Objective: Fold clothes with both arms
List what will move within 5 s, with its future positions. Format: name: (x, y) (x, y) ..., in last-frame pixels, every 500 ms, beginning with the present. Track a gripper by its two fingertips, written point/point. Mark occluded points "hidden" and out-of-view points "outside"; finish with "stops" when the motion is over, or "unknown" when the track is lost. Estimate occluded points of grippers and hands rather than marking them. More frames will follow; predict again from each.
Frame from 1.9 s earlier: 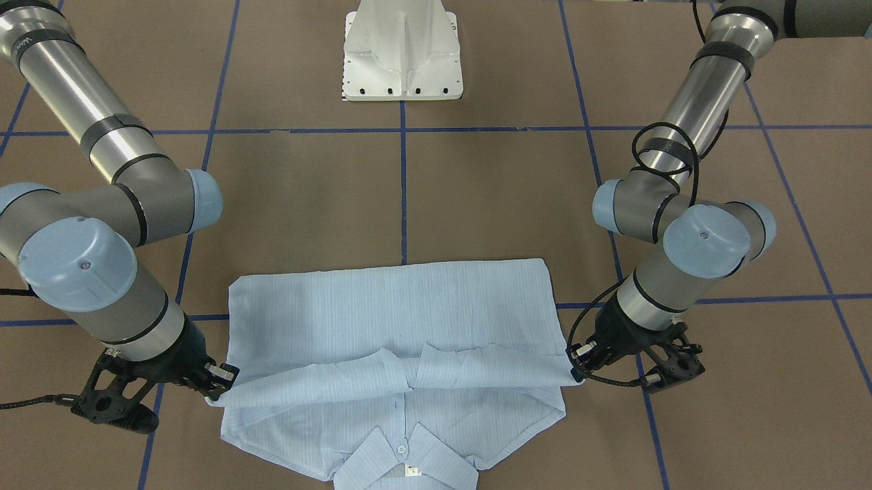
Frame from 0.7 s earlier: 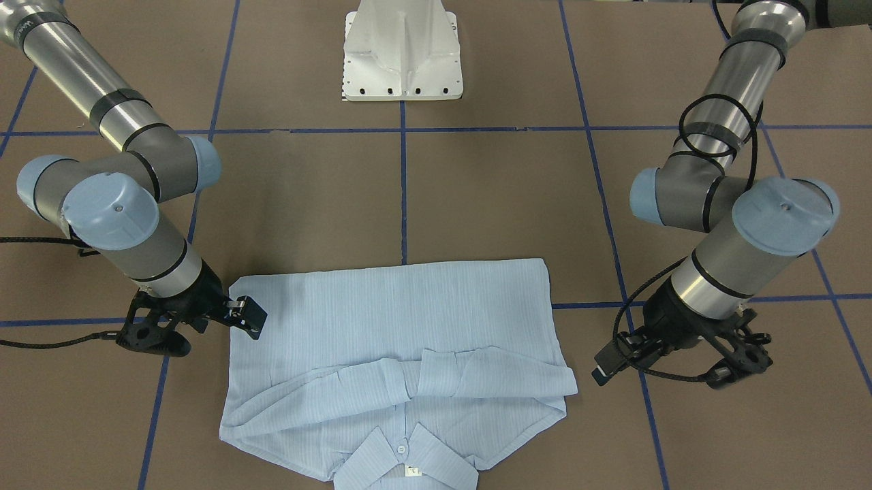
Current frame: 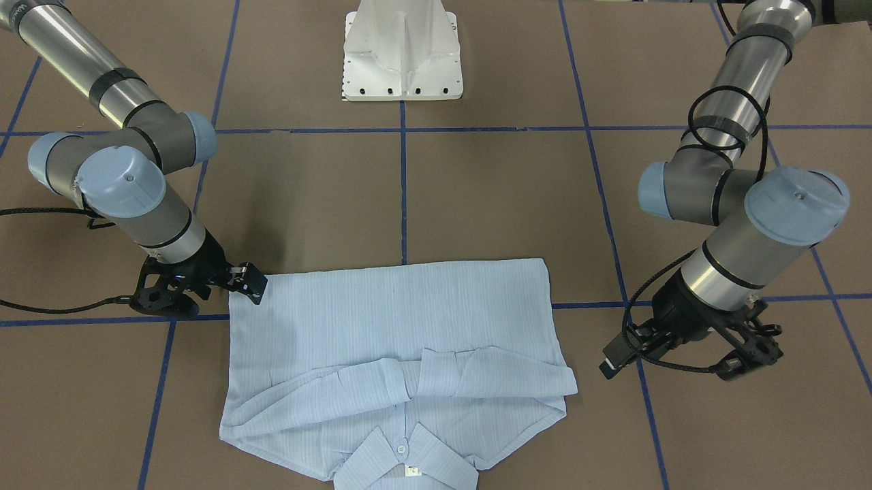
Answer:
light blue shirt: (395, 361) (386, 355) (377, 349) (361, 329) (320, 269) (282, 210) (282, 189) stops
robot's left gripper: (647, 360)/(606, 374) (648, 360)/(607, 373) (652, 359)/(612, 373) (654, 348)/(615, 360) (654, 337)/(614, 346) (651, 320)/(611, 327) (624, 304)/(583, 306) (520, 240)/(480, 243) (457, 207)/(416, 214) (440, 211)/(402, 220) (443, 208)/(409, 217)
robot's right gripper: (261, 293)/(215, 290) (249, 288)/(229, 287) (241, 274)/(241, 274) (212, 212)/(212, 212) (208, 107)/(208, 107) (247, 35)/(246, 35) (275, 37)/(247, 42) (291, 76)/(248, 84) (298, 99)/(254, 108) (297, 104)/(252, 114) (296, 106)/(251, 116)

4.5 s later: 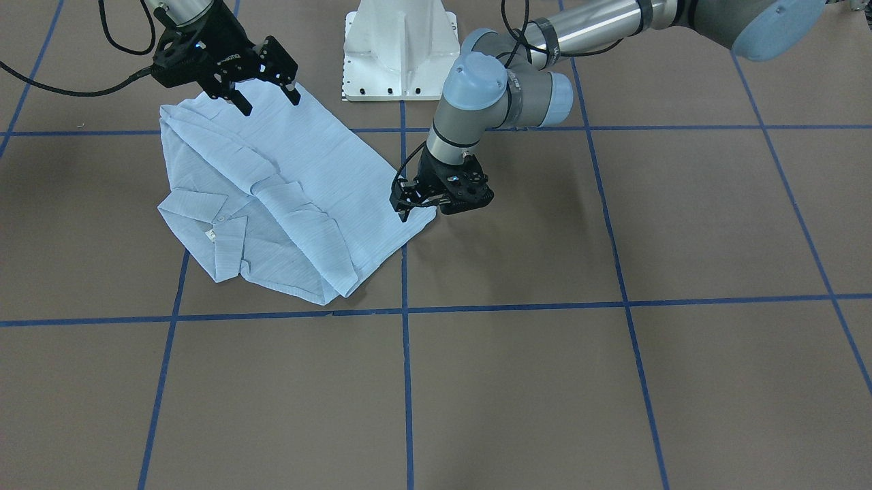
light blue shirt: (282, 188) (282, 188) (282, 188) (305, 204) (335, 224) (364, 245) (388, 277) (391, 284) (392, 290) stops
robot's left gripper: (440, 211)/(403, 219) (443, 208)/(409, 217) (427, 211)/(421, 212) (425, 205)/(424, 205) (460, 249)/(459, 249) (495, 328)/(494, 328) (495, 393)/(494, 393) (482, 415)/(481, 416) (518, 410)/(470, 417) (572, 350)/(523, 352) (599, 308)/(549, 305)
robot's right gripper: (297, 104)/(252, 114) (296, 106)/(251, 116) (293, 109)/(248, 118) (289, 114)/(244, 122) (285, 124)/(241, 131) (287, 134)/(242, 140) (285, 146)/(240, 150) (285, 153)/(240, 156) (307, 172)/(261, 175) (347, 186)/(298, 190) (373, 171)/(327, 180)

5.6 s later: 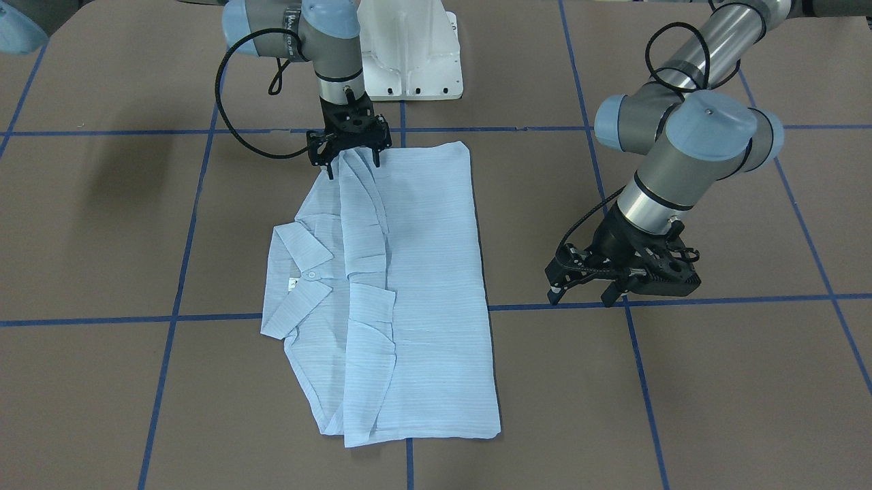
robot's left gripper: (602, 305)/(553, 302) (600, 305)/(551, 302) (595, 306)/(546, 303) (584, 306)/(533, 303) (583, 307)/(532, 303) (586, 308)/(535, 304) (588, 309)/(538, 306) (587, 309)/(537, 306) (579, 306)/(529, 303) (563, 299)/(514, 297) (554, 294)/(505, 289)
robot's right gripper: (375, 167)/(333, 178) (370, 172)/(329, 183) (355, 183)/(312, 192) (286, 182)/(240, 188) (281, 188)/(231, 197) (344, 231)/(295, 243) (354, 251)/(308, 264) (343, 253)/(297, 266) (317, 265)/(270, 279) (244, 286)/(190, 302) (254, 283)/(197, 303)

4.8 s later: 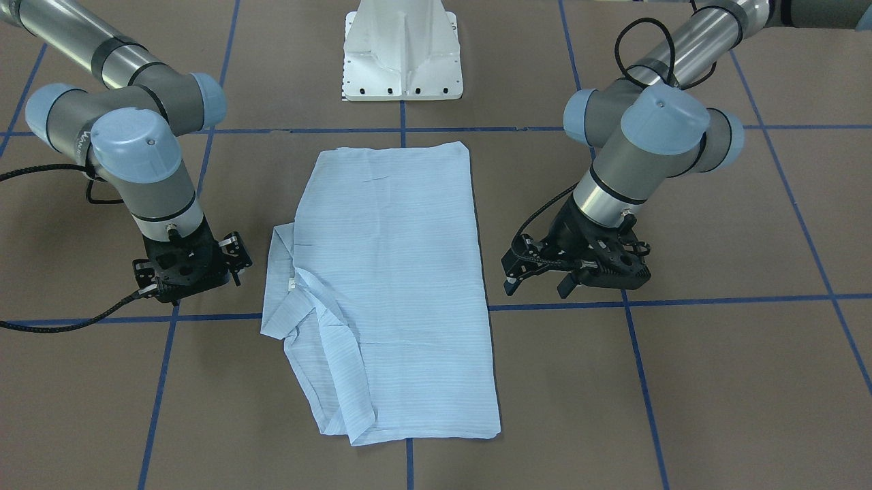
robot's left gripper: (558, 296)/(508, 292) (552, 291)/(502, 286) (547, 285)/(497, 277) (544, 283)/(493, 274) (541, 282)/(490, 273) (540, 283)/(489, 274) (530, 270)/(479, 262) (510, 214)/(467, 209) (476, 153)/(439, 153) (468, 151)/(437, 153) (466, 155)/(442, 156)
robot's right gripper: (237, 283)/(181, 302) (293, 291)/(238, 313) (328, 305)/(278, 327) (347, 300)/(300, 322) (323, 318)/(274, 338) (277, 350)/(222, 367) (274, 334)/(219, 353) (260, 264)/(207, 280) (251, 199)/(203, 209) (260, 183)/(213, 192) (262, 182)/(215, 191)

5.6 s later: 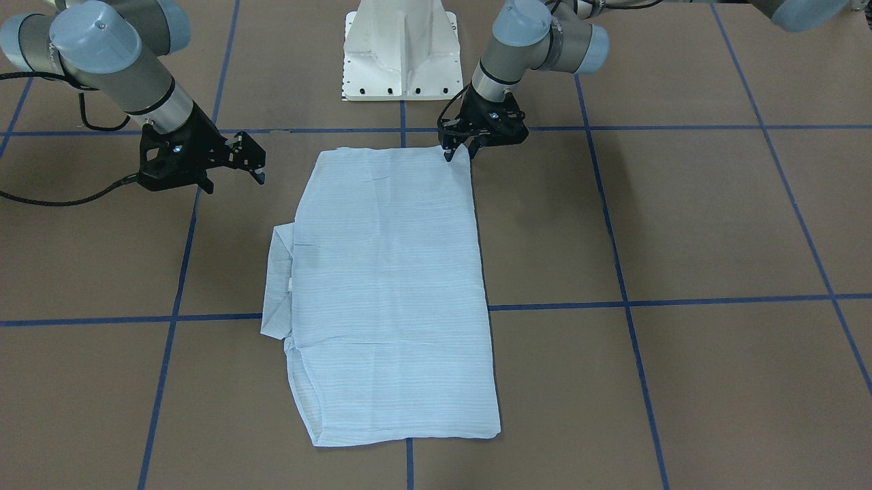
robot's right gripper: (262, 182)/(215, 191) (262, 183)/(215, 191) (265, 182)/(218, 190) (305, 174)/(262, 174) (359, 160)/(319, 149) (365, 163)/(328, 147) (360, 165)/(324, 148) (360, 164)/(324, 148) (360, 166)/(324, 150) (358, 167)/(330, 154) (359, 164)/(339, 156)

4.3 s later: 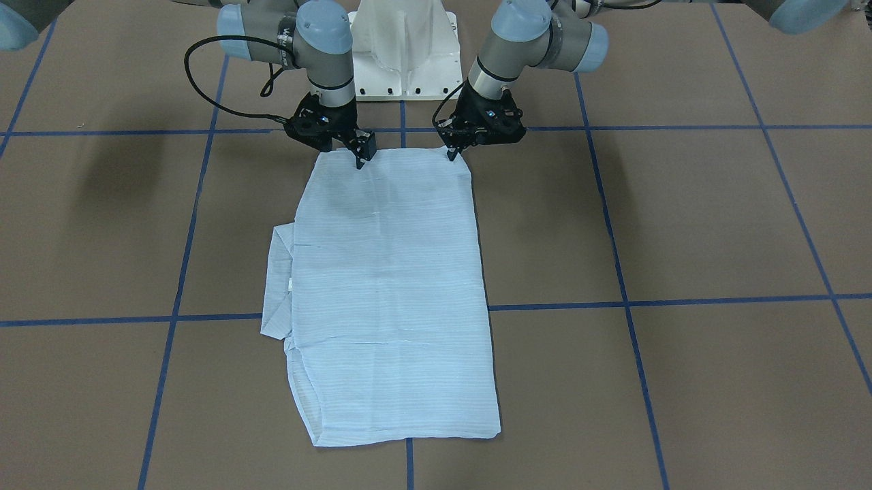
light blue shirt: (390, 295) (390, 295) (390, 295) (390, 295) (389, 286) (393, 253) (400, 206) (402, 204) (403, 225) (404, 242) (405, 248)
robot's left gripper: (450, 160)/(450, 160) (450, 160)/(450, 160) (452, 162)/(451, 162) (450, 160)/(449, 160) (446, 134)/(446, 134) (448, 81)/(447, 81) (449, 42)/(448, 42) (455, 74)/(455, 74) (461, 128)/(460, 128) (474, 178)/(473, 178) (474, 221)/(474, 221)
robot's right gripper: (359, 167)/(327, 152) (359, 166)/(335, 156) (356, 162)/(345, 158) (353, 160)/(352, 159) (358, 142)/(357, 141) (360, 96)/(359, 96) (363, 65)/(362, 65) (362, 105)/(360, 105) (360, 146)/(358, 145) (361, 195)/(360, 195) (359, 251)/(358, 250)

